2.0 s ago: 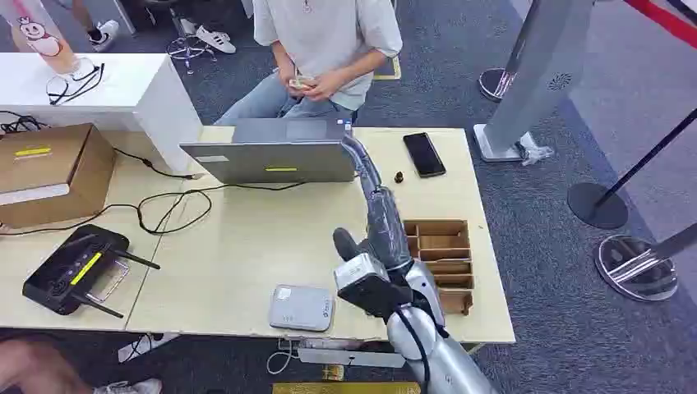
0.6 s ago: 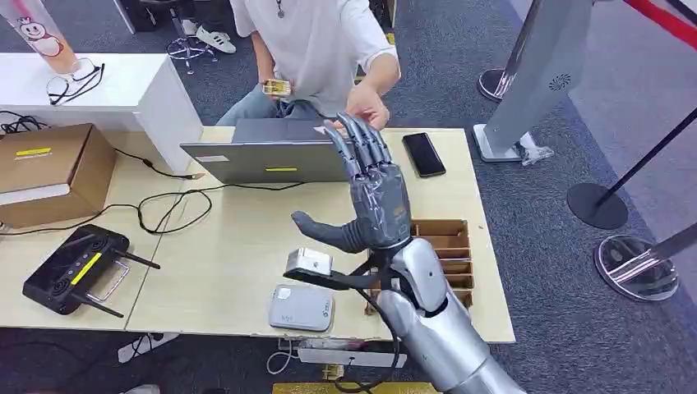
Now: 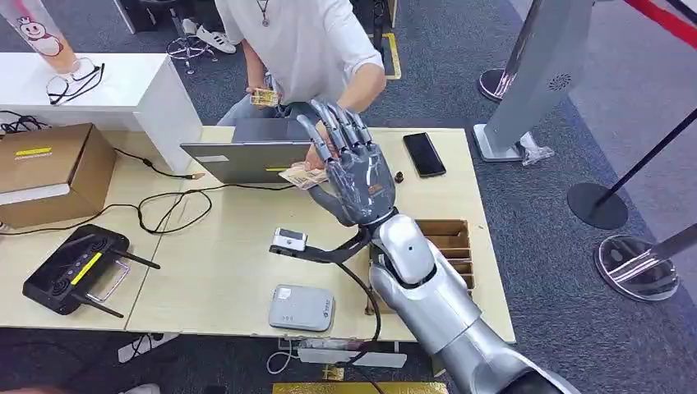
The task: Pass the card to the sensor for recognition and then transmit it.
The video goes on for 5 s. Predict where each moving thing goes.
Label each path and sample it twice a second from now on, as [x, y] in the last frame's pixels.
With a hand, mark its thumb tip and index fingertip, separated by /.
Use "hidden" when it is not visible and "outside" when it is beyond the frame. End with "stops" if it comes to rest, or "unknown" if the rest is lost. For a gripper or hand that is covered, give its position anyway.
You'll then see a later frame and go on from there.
yellow printed card: [304, 175] [298, 163] [301, 164] [293, 169] [262, 208] [262, 260] [272, 281] [279, 289] [285, 296] [291, 301] [296, 303]
stack of yellow cards: [265, 97] [262, 95] [259, 99] [255, 104] [276, 104] [292, 97] [298, 91] hidden hidden [277, 102] [278, 107]
robot hand: [309, 187]/[300, 118] [306, 174]/[302, 146] [302, 170]/[298, 156] [298, 173]/[295, 159] [269, 202]/[268, 181] [269, 249]/[265, 228] [278, 272]/[274, 250] [283, 280]/[281, 260] [288, 285]/[285, 267] [292, 289]/[290, 271] [297, 292]/[295, 276]
human hand on the left: [258, 90]/[265, 104] [256, 88]/[264, 102] [253, 93]/[261, 107] [249, 98]/[262, 106] [269, 99]/[285, 102] [283, 91]/[302, 94] [290, 85]/[308, 90] [286, 87]/[294, 93] [279, 91]/[275, 97] [279, 97]/[270, 103] [280, 101]/[271, 108]
human hand on the right: [310, 163]/[321, 173] [306, 150]/[317, 159] [316, 147]/[326, 157] [353, 155]/[374, 177] [396, 181]/[395, 200] [398, 210]/[410, 218] [400, 215]/[417, 221] [349, 165]/[358, 173] [285, 104]/[283, 112] [274, 97]/[267, 105] [276, 101]/[269, 112]

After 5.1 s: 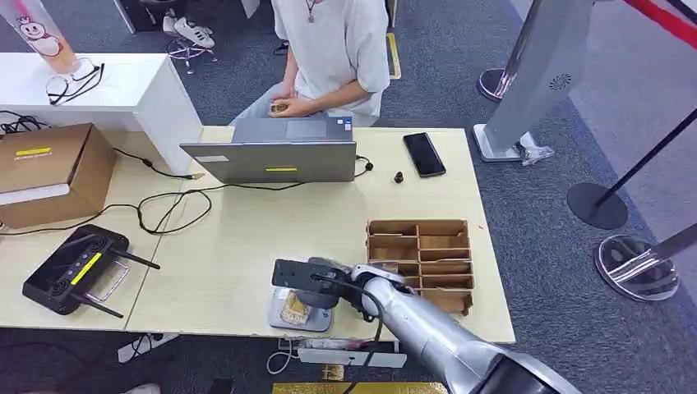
yellow printed card: [297, 304] [300, 305] [302, 303] [303, 303] [303, 303] [294, 277] [283, 246] [280, 200] [286, 169] [294, 144] [289, 136]
stack of yellow cards: [279, 108] [274, 106] [265, 99] [260, 93] [264, 84] [274, 89] [283, 98] [280, 100] [280, 97] [284, 99] [290, 104]
robot hand: [298, 293]/[296, 276] [301, 293]/[301, 277] [304, 291]/[304, 277] [305, 291]/[305, 276] [305, 291]/[305, 276] [297, 267]/[297, 250] [287, 237]/[286, 218] [286, 197]/[286, 176] [294, 169]/[292, 152] [304, 148]/[302, 133] [290, 143]/[285, 127]
human hand on the left: [280, 102]/[271, 109] [278, 99]/[269, 107] [270, 93]/[261, 100] [264, 87]/[254, 94] [268, 76]/[258, 86] [276, 82]/[267, 92] [284, 93]/[276, 102] [282, 94]/[275, 103] [283, 91]/[276, 102] [289, 94]/[280, 106] [292, 99]/[285, 110]
human hand on the right: [277, 102]/[269, 113] [272, 101]/[267, 111] [263, 95]/[259, 105] [256, 89]/[252, 99] [248, 93]/[244, 101] [260, 94]/[255, 103] [277, 95]/[271, 103] [276, 94]/[274, 105] [290, 83]/[293, 106] [316, 76]/[325, 116] [285, 127]/[269, 149]

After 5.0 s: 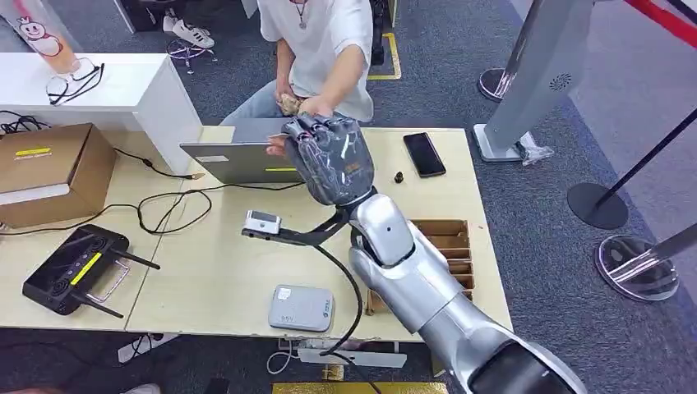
yellow printed card: [289, 136] [276, 125] [239, 34] [269, 72] hidden hidden hidden hidden hidden hidden hidden
stack of yellow cards: [290, 104] [283, 100] hidden hidden hidden hidden hidden hidden hidden [282, 93] [279, 92]
robot hand: [290, 143]/[285, 127] [282, 156]/[266, 110] [280, 168]/[258, 99] [278, 173]/[259, 101] [288, 190]/[277, 116] [315, 210]/[306, 142] [347, 232]/[338, 170] [368, 250]/[357, 191] [378, 256]/[365, 202] [385, 256]/[371, 211] [389, 250]/[378, 215]
human hand on the left: [292, 99]/[285, 110] [289, 96]/[279, 104] [277, 78]/[268, 87] [272, 77]/[266, 87] [276, 85]/[269, 96] [280, 95]/[272, 107] [272, 87]/[265, 97] [270, 86]/[261, 96] [277, 88]/[265, 100] [286, 87]/[271, 101] [286, 86]/[269, 99]
human hand on the right: [285, 127]/[269, 149] [285, 113]/[276, 130] [246, 28]/[235, 40] [268, 74]/[264, 83] [274, 89]/[270, 100] [278, 95]/[274, 107] [271, 93]/[267, 101] [266, 95]/[263, 103] [270, 98]/[266, 108] [278, 100]/[272, 111] [277, 100]/[270, 110]

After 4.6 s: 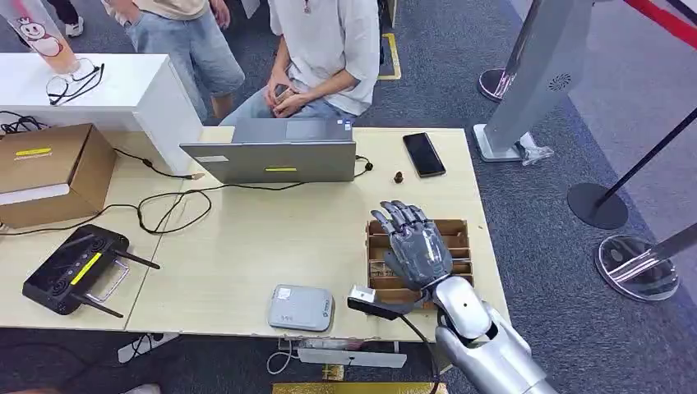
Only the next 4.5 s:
stack of yellow cards: [282, 93] [278, 92] [275, 91] [281, 92] [282, 96] [273, 96] [278, 100] [283, 104] [282, 106] [276, 106]
brown printed card: [392, 234] [392, 233] [391, 232] [391, 231] [391, 229] [389, 225] [388, 219] [387, 214] [386, 208] [386, 204]
robot hand: [387, 256]/[372, 212] [389, 249]/[379, 215] [392, 241]/[385, 219] [393, 238]/[388, 218] [392, 236]/[387, 217] [390, 232]/[386, 214] [388, 225]/[385, 209] [387, 219]/[383, 205] [386, 214]/[382, 201] [386, 210]/[382, 197]
human hand on the left: [288, 87]/[272, 101] [286, 86]/[269, 99] [284, 84]/[265, 97] [287, 84]/[271, 98] [287, 90]/[277, 104] [279, 89]/[268, 99] [283, 94]/[272, 103] [287, 99]/[276, 107] stops
human hand on the right: [280, 100]/[273, 111] [277, 100]/[269, 110] [274, 100]/[265, 108] [282, 100]/[274, 110] [287, 97]/[281, 108] [284, 81]/[279, 91] [296, 51]/[291, 60] [308, 20]/[302, 29] [346, 42]/[338, 52] [407, 122]/[394, 137]

